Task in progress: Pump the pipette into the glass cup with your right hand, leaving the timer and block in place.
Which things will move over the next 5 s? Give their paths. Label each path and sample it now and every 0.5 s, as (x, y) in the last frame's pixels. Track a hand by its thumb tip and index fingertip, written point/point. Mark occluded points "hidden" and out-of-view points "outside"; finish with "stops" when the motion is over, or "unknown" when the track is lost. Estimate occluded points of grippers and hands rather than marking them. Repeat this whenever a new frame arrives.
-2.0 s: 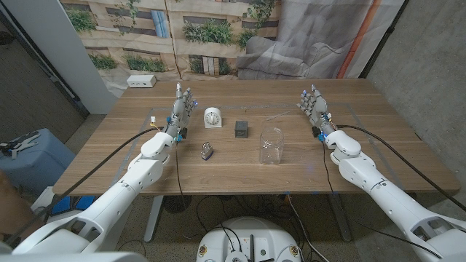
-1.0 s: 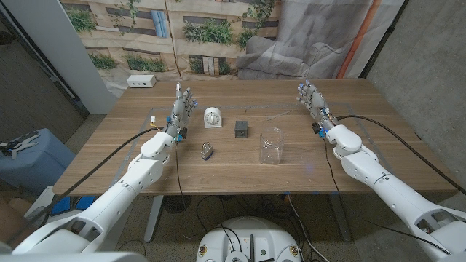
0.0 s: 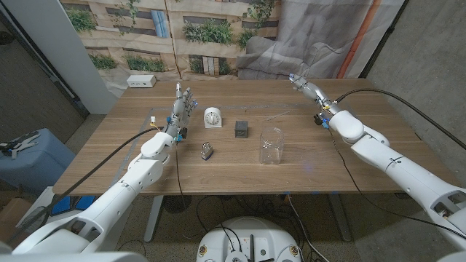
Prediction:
right robot hand: (295, 87)/(291, 76) (285, 90)/(282, 77) (275, 93)/(273, 78) (274, 99)/(268, 83) (275, 106)/(265, 90) (276, 111)/(264, 95) (278, 114)/(265, 100) (280, 116)/(267, 103) (279, 118)/(265, 108) (278, 120)/(265, 111) (277, 122)/(265, 114)

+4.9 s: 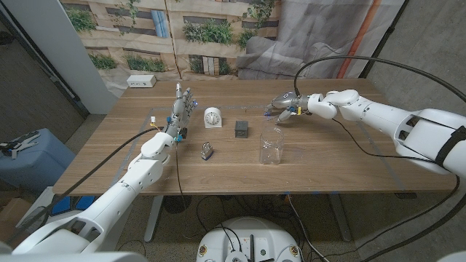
right robot hand: (277, 122)/(265, 114) (276, 122)/(266, 115) (274, 121)/(267, 117) (274, 120)/(268, 117) (273, 119)/(268, 117) (273, 119)/(268, 117) (273, 119)/(268, 118) (272, 119)/(268, 118) (272, 117)/(268, 116) (272, 115)/(268, 113) (273, 109)/(270, 107)

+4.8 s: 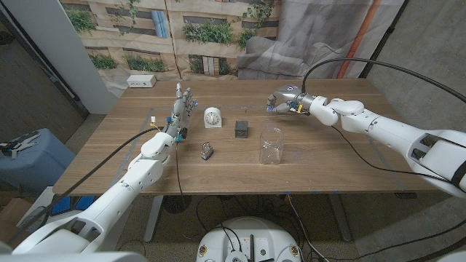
clear plastic pipette: (279, 112) (280, 109) (282, 105) (284, 101) (289, 96) (294, 93) (302, 93) (306, 95) (307, 98) (303, 100) (295, 103)
right robot hand: (273, 111)/(269, 109) (274, 105)/(271, 103) (276, 99)/(273, 96) (280, 93)/(278, 89) (287, 85)/(286, 82) (297, 82)/(295, 77) (309, 82)/(306, 77) (315, 85)/(314, 80) (316, 87)/(316, 82) (311, 88)/(313, 85) (303, 90)/(305, 86)

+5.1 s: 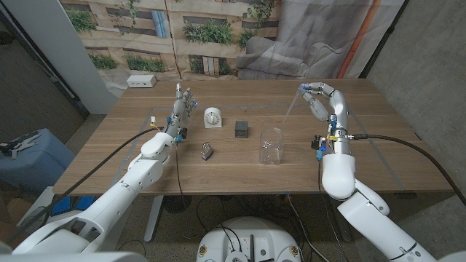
clear plastic pipette: (293, 103) (282, 108) (278, 114) (277, 120) (278, 125) (279, 130) (278, 133) (276, 135) stops
right robot hand: (301, 91)/(302, 87) (290, 95)/(291, 90) (283, 100)/(284, 97) (282, 107)/(283, 103) (282, 114)/(282, 110) (282, 119)/(283, 115) (282, 123)/(282, 118) (279, 125)/(279, 121) stops

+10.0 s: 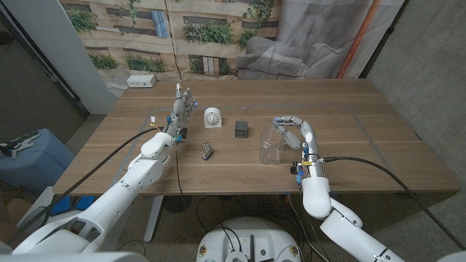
clear plastic pipette: (270, 134) (271, 132) (272, 129) (274, 125) (277, 118) (278, 110) (274, 100) (273, 94) (272, 91) stops
right robot hand: (275, 124)/(276, 119) (275, 121)/(276, 117) (277, 118)/(278, 114) (280, 114)/(280, 109) (282, 106)/(282, 102) (283, 98)/(283, 93) (279, 87)/(279, 83) (278, 81)/(278, 77) (278, 78)/(277, 74) stops

